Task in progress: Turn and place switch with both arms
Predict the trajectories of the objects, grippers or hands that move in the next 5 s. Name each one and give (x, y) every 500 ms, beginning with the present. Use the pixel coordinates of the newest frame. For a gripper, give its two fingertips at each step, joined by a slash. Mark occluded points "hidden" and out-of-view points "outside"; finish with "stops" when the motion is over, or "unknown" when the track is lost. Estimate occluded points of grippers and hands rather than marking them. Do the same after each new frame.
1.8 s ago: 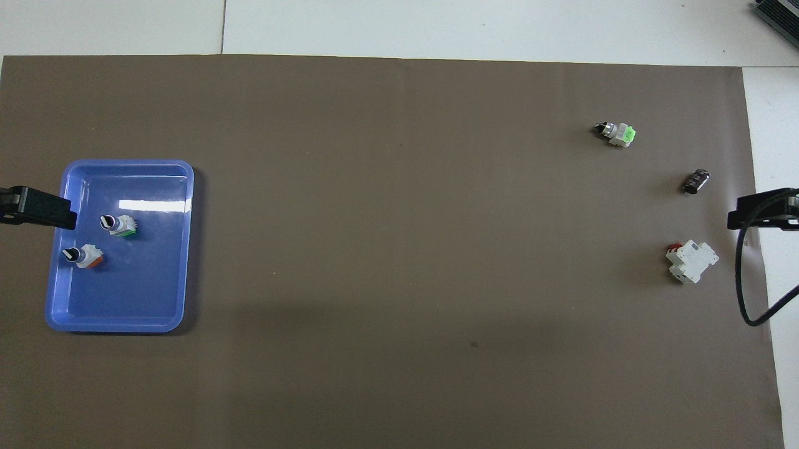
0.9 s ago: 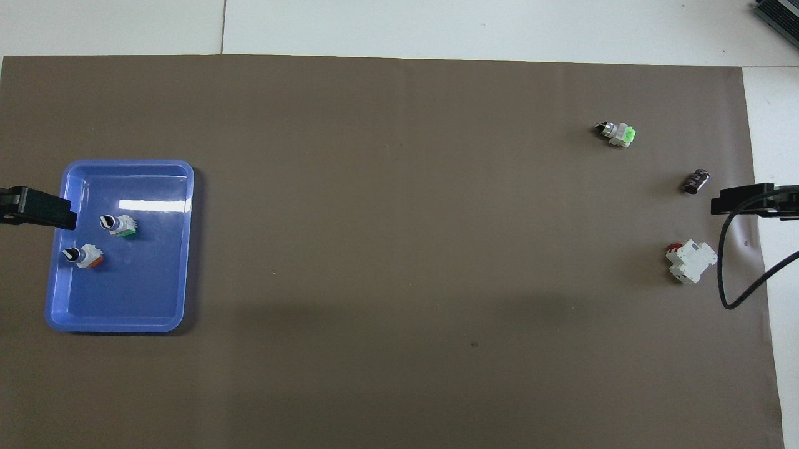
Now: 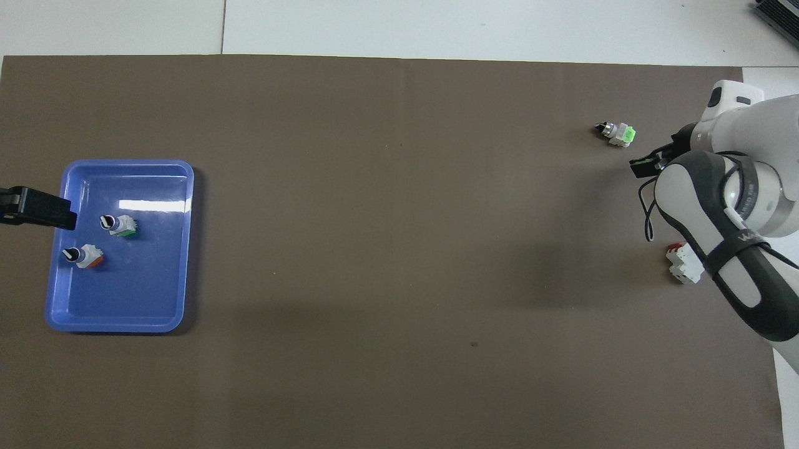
white and green rotary switch: (617, 133) (617, 133) (616, 133) (615, 132) (614, 132) (612, 133) (564, 130) (490, 136) (383, 151) (356, 156) (310, 165)
robot's left gripper: (66, 220)/outside (66, 220)/outside (66, 220)/outside (66, 220)/outside (66, 220)/outside (66, 220)/outside (66, 220)/outside (67, 221)/outside (82, 211)/(9, 207) (92, 208)/(26, 205) (124, 210)/(71, 218)
robot's right gripper: (671, 140)/(633, 163) (644, 124)/(616, 156) (635, 129)/(612, 159) (623, 134)/(608, 152) (628, 134)/(612, 152) (620, 135)/(608, 148) (581, 124)/(572, 139) (495, 134)/(490, 152) (385, 149)/(378, 168) (361, 153)/(354, 172) (319, 157)/(310, 180)

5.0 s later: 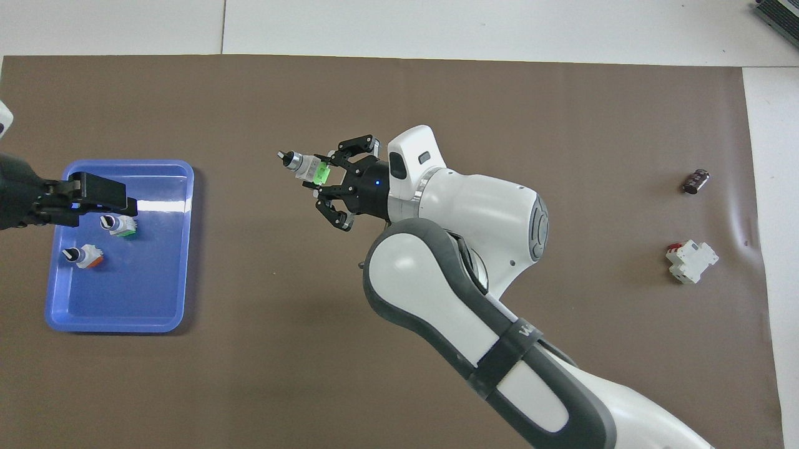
white and green rotary switch: (306, 166) (290, 173) stops
robot's left gripper: (128, 208)/(75, 217) (184, 181)/(140, 209) (218, 154)/(197, 181) (236, 144)/(225, 165) (241, 139)/(234, 160) (249, 149)/(241, 170) (264, 155)/(255, 174) (270, 158)/(262, 175) (267, 163)/(265, 168) (267, 158)/(262, 169) (265, 154)/(260, 164)
robot's right gripper: (316, 159)/(307, 182) (300, 165)/(291, 189) stops

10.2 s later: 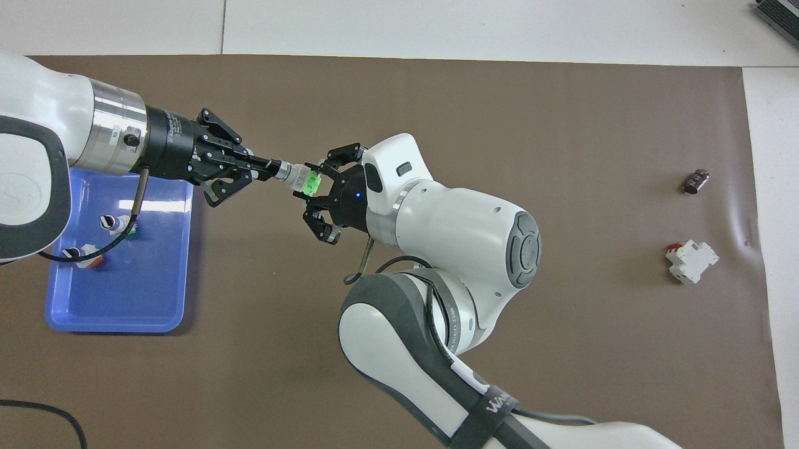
white and green rotary switch: (295, 176) (292, 172) (286, 166) (185, 171) (123, 188) (140, 219) (152, 237) (156, 246) stops
robot's left gripper: (265, 168)/(266, 173) (265, 167)/(267, 172) (254, 163)/(256, 169) (152, 164)/(153, 170) (93, 179)/(92, 184) (121, 211)/(118, 216) (134, 234)/(131, 239) (136, 223)/(120, 241) (117, 173)/(79, 205) (101, 150)/(44, 164) (70, 177)/(3, 181)
robot's right gripper: (307, 167)/(297, 191) (309, 158)/(291, 199) (321, 149)/(294, 203) (423, 92)/(389, 137) (560, 62)/(519, 98) (651, 96)/(600, 114) (777, 161)/(711, 162) outside/(740, 194) outside/(741, 199) (793, 210)/(722, 204) (784, 213)/(714, 208)

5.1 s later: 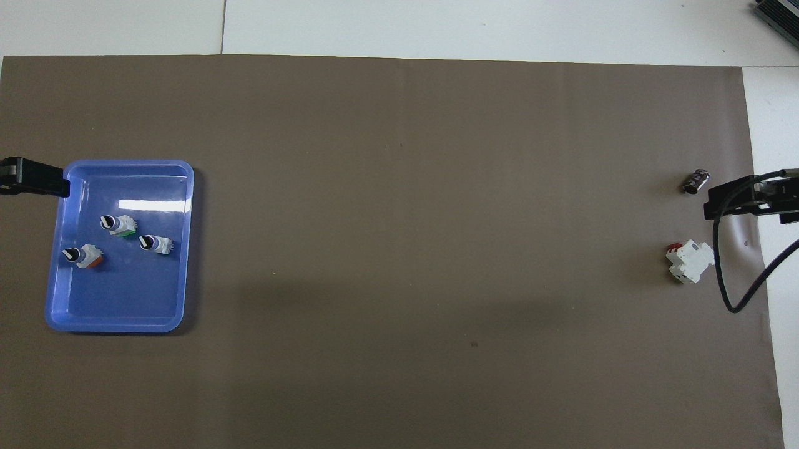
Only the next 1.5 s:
robot's left gripper: (61, 186)/outside (51, 202)/outside (56, 201)/outside (60, 197)/outside

